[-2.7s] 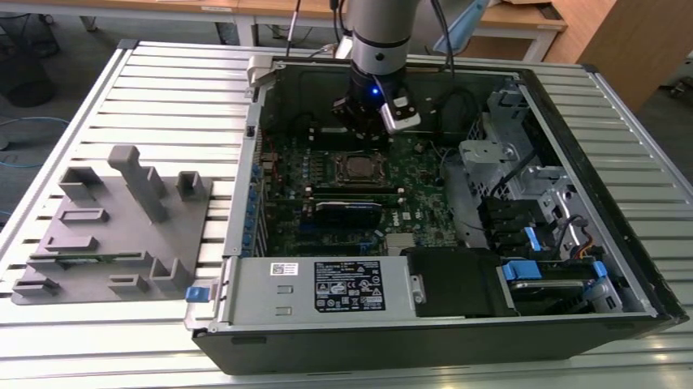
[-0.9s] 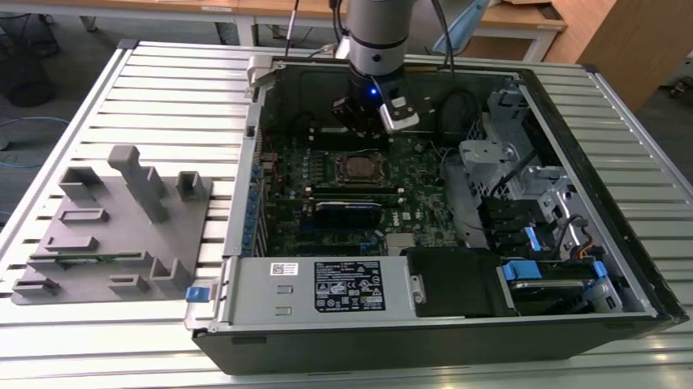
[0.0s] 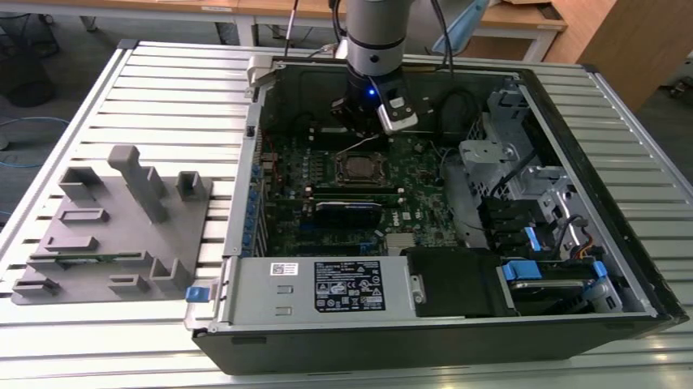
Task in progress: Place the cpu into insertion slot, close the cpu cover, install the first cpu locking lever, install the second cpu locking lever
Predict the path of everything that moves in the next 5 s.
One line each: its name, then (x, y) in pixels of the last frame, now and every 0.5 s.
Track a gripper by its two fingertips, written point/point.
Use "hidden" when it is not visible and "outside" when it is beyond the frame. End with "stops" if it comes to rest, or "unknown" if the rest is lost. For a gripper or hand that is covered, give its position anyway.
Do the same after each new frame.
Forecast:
gripper: (368, 154)/(367, 154) (368, 151)/(368, 151) (369, 146)/(369, 146) (369, 142)/(369, 142) (370, 140)/(370, 140) (370, 140)/(370, 140) (370, 138)/(370, 138) stops

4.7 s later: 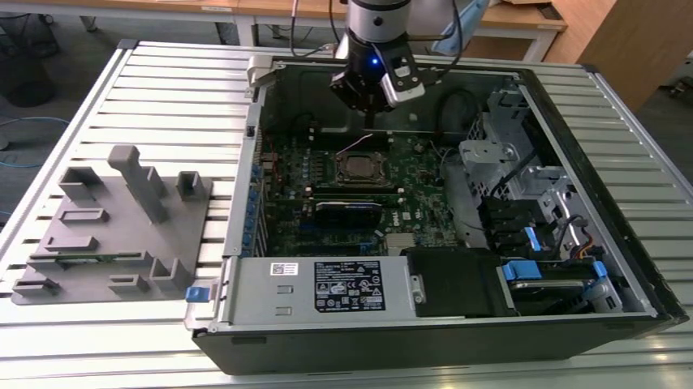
gripper: (369, 134)/(369, 134) (365, 136)/(365, 136) (362, 139)/(362, 139) (359, 144)/(359, 144) (358, 147)/(358, 147) stops

